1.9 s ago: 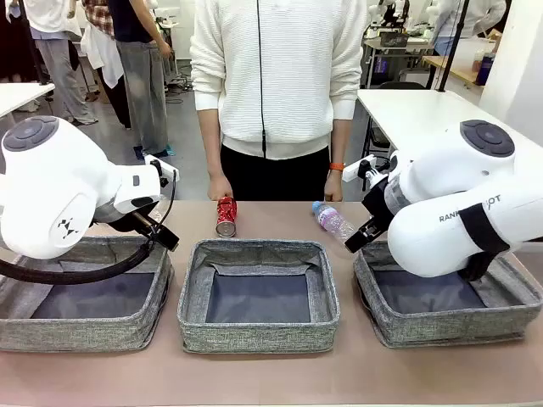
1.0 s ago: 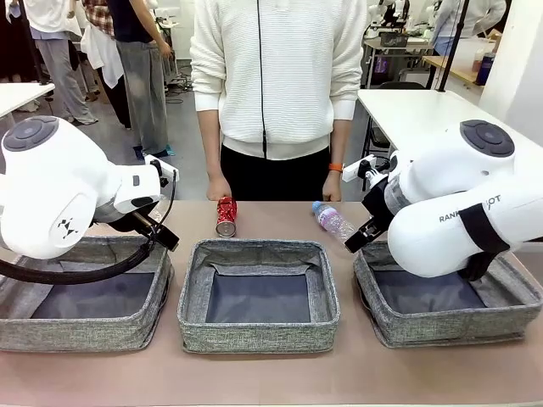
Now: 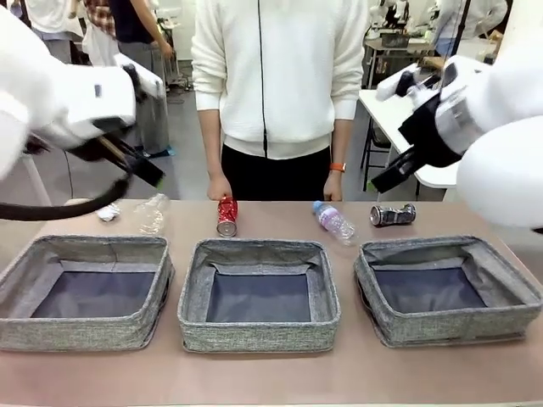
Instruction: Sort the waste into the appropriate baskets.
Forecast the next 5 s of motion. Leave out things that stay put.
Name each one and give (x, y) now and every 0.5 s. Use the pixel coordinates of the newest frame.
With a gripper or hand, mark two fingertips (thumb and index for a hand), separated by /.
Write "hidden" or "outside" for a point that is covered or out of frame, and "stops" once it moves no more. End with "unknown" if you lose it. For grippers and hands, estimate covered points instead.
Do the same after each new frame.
hand on the right: (326, 201)/(333, 205) (323, 201)/(330, 205) (324, 201)/(331, 205) (337, 196)/(347, 201) (347, 185)/(359, 194) (356, 174)/(371, 187) (364, 165)/(380, 181) (363, 165)/(379, 181) stops
robot's left gripper: (158, 186)/(123, 160) (28, 158)/(14, 166) outside outside outside stops
robot's right gripper: (399, 160)/(368, 184) (496, 170)/(486, 166) outside outside outside outside (533, 170)/(525, 157) (438, 167)/(416, 176) (435, 189)/(429, 211) (407, 178)/(409, 199) (401, 191)/(402, 211)

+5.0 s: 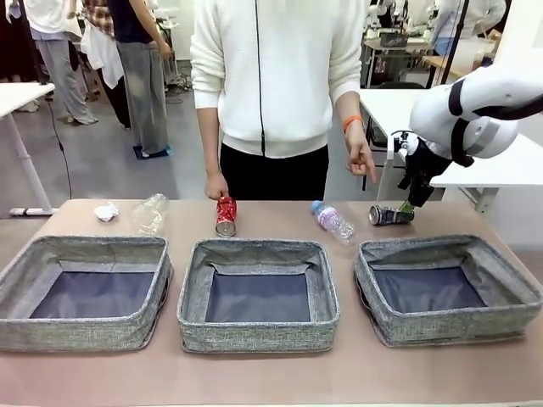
crushed black can: (392, 215) (392, 215) (392, 215) (391, 217) (394, 214) (431, 168) (440, 157) (429, 170) (368, 155) (292, 124) (278, 97)
hand on the left: (227, 198)/(219, 202) (227, 198)/(219, 202) (227, 198)/(219, 203) (227, 198)/(221, 203) (235, 199)/(227, 203) (228, 202)/(220, 207) (218, 203)/(210, 209) (212, 203)/(204, 209) (213, 203)/(206, 209) (222, 203)/(215, 209) (232, 203)/(224, 209)
hand on the right: (361, 166)/(375, 182) (361, 167)/(375, 184) (362, 168)/(376, 185) (364, 169)/(377, 187) (366, 168)/(378, 185) (342, 190)/(351, 199) (322, 201)/(328, 206) (314, 200)/(322, 205) (315, 201)/(323, 206) (321, 201)/(327, 207) (327, 202)/(333, 207)
robot's right gripper: (401, 191)/(402, 211) (390, 210)/(391, 231) (388, 216)/(389, 229) (386, 218)/(387, 227) (389, 215)/(390, 223) (439, 165)/(434, 170) (427, 165)/(416, 169) (437, 166)/(426, 170) (358, 155)/(342, 161) (285, 148)/(261, 149) (287, 107)/(263, 100)

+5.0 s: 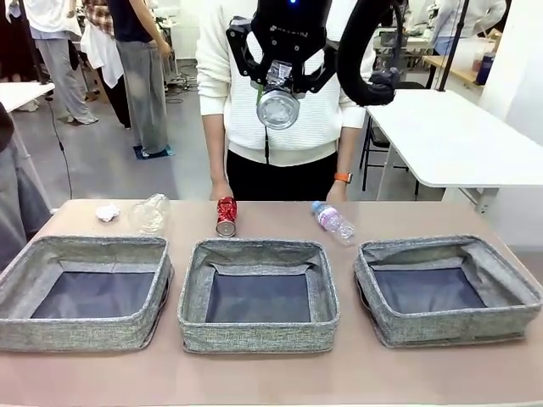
crushed black can: (278, 97) (280, 89) (281, 86) (281, 86) (281, 86) (281, 86) (281, 86) (276, 127) (272, 231) (271, 248) (271, 284)
hand on the right: (327, 202)/(333, 207) (330, 202)/(336, 207) (332, 202)/(338, 208) (326, 198)/(327, 205) (316, 191)/(308, 202) (285, 170)/(273, 188) (279, 182)/(283, 207) (279, 182)/(283, 207) (278, 182)/(283, 207) outside outside
robot's right gripper: (287, 107)/(263, 100) (290, 98)/(264, 92) (290, 98)/(265, 92) (290, 99)/(265, 92) (290, 99)/(265, 92) (290, 99)/(265, 92) (290, 99)/(265, 92) (290, 102)/(264, 96) (278, 234)/(259, 231) (274, 253)/(255, 250) (285, 254)/(254, 249)

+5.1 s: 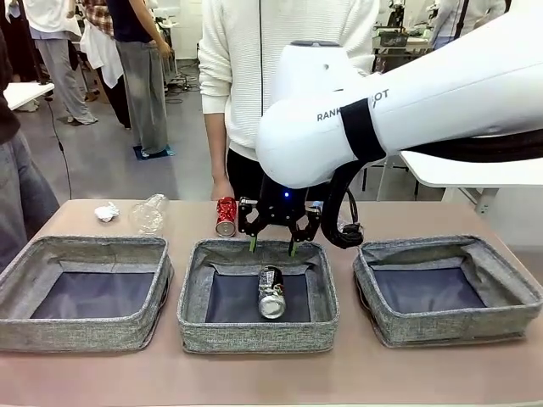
hand on the left: (233, 201)/(225, 207) (227, 203)/(219, 209) (215, 203)/(206, 210) (209, 203)/(201, 209) (211, 203)/(203, 209) (216, 203)/(208, 209) (227, 202)/(219, 208) (221, 187)/(214, 192) (207, 179)/(195, 188) (193, 171)/(175, 184) (186, 167)/(166, 183)
hand on the right: outside outside (303, 194)/(308, 202) (313, 201)/(320, 206) (311, 201)/(317, 206) (311, 201)/(318, 206) (321, 201)/(327, 206) stops
robot's left gripper: outside outside outside outside outside outside outside outside outside outside (81, 199)/(50, 210)
robot's right gripper: (288, 254)/(252, 248) (291, 253)/(245, 245) (333, 191)/(301, 150) (504, 222)/(502, 168) (509, 242)/(507, 193) (510, 236)/(507, 186) stops

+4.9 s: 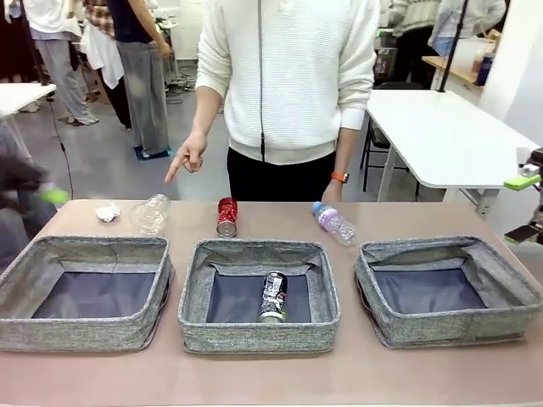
clear plastic cup: (150, 215) (150, 215) (150, 215) (150, 215) (150, 215) (150, 215) (148, 215) (147, 215) (134, 197) (119, 176) (113, 166)
hand on the left: (186, 167)/(165, 182) (188, 167)/(167, 183) (188, 168)/(169, 183) (189, 168)/(171, 185) (190, 169)/(174, 186) (190, 169)/(175, 188) (190, 169)/(175, 188) (189, 170)/(175, 188) (199, 182)/(187, 196) (211, 197)/(202, 205) (208, 203)/(200, 209)
hand on the right: (322, 202)/(329, 207) (323, 202)/(329, 207) (323, 202)/(329, 207) (323, 202)/(329, 207) (323, 202)/(329, 207) (322, 202)/(329, 207) (322, 202)/(329, 207) (322, 202)/(328, 207) (316, 201)/(323, 207) (310, 201)/(317, 206) (306, 200)/(314, 205)
robot's left gripper: (39, 206)/(11, 218) (142, 181)/(107, 190) (135, 191)/(100, 197) (143, 181)/(110, 183) (161, 201)/(130, 204) (168, 216)/(137, 218) (154, 221)/(146, 221) (156, 219)/(144, 220) (149, 213)/(147, 213) (136, 164)/(134, 165) (117, 180)/(115, 181)

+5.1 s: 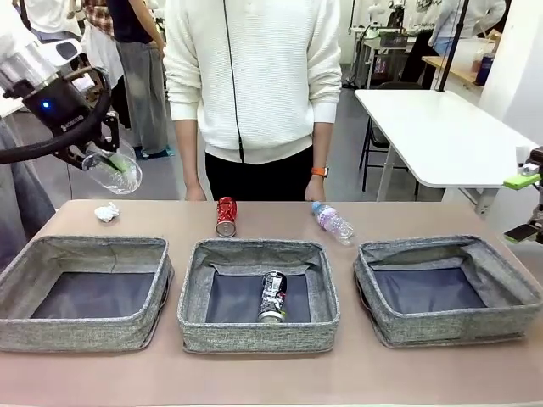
clear plastic cup: (113, 165) (187, 138) (249, 80) (251, 76) (252, 72) (253, 70) (253, 70) (253, 70) (253, 70) (188, 104) (25, 199)
hand on the left: (205, 203)/(198, 209) (209, 203)/(201, 209) (211, 202)/(204, 209) (218, 202)/(210, 208) (225, 202)/(216, 208) (232, 202)/(222, 207) (217, 170)/(223, 180) (143, 203)/(118, 227) (145, 204)/(120, 228) (142, 205)/(117, 229) (140, 205)/(115, 229)
hand on the right: (305, 200)/(313, 205) (306, 202)/(313, 207) (309, 201)/(316, 206) (314, 201)/(321, 206) (320, 202)/(327, 207) (323, 202)/(330, 207) stops
robot's left gripper: (121, 173)/(119, 174) (198, 145)/(195, 146) (256, 97)/(253, 98) (258, 85)/(254, 86) (259, 86)/(255, 87) (259, 86)/(255, 87) (259, 86)/(255, 87) (259, 86)/(255, 87) (259, 86)/(255, 87) (197, 110)/(193, 110) (26, 230)/(23, 231)

